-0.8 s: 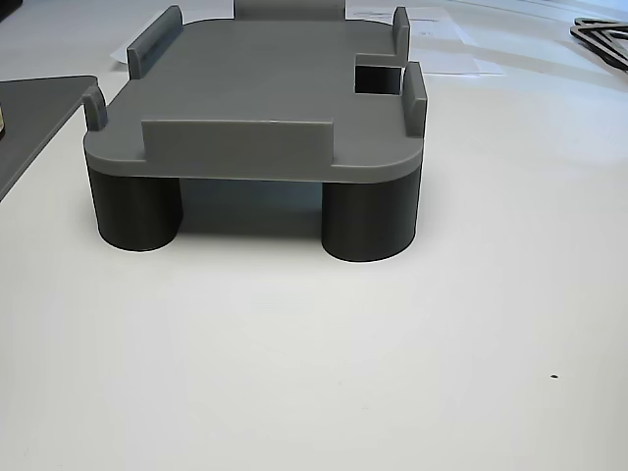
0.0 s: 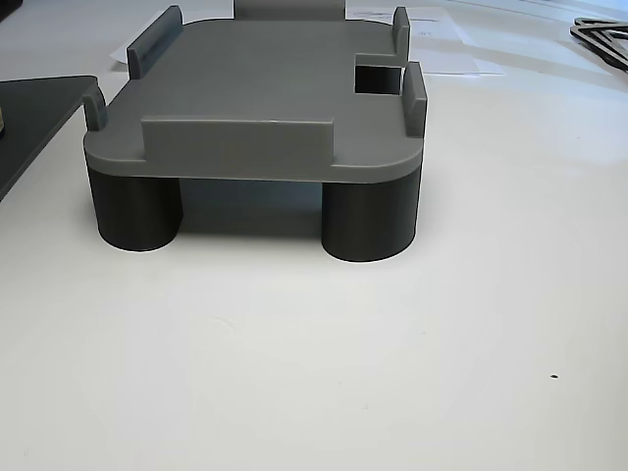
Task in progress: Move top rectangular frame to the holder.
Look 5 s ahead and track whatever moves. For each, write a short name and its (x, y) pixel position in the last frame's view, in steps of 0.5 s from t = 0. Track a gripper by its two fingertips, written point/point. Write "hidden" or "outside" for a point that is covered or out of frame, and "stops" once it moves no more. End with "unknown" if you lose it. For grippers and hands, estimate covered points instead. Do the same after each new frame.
tan rectangular frame: (1, 121) (1, 121) (1, 121) (1, 121) (1, 121) (1, 120) (1, 119) hidden hidden (162, 3) (199, 14)

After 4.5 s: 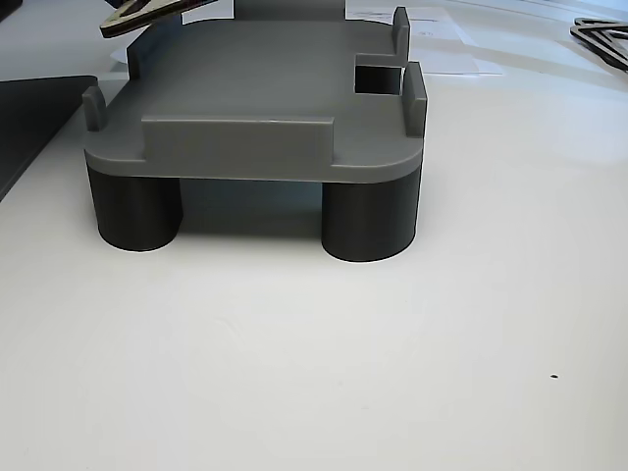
tan rectangular frame: (162, 3) (199, 14) (237, 25) (267, 37) (266, 49) (266, 61) (266, 71) stops
black robot gripper: outside outside outside (114, 75)/(144, 75) (103, 75)/(148, 75) (93, 76)/(153, 75) (84, 77)/(156, 75) outside outside outside outside

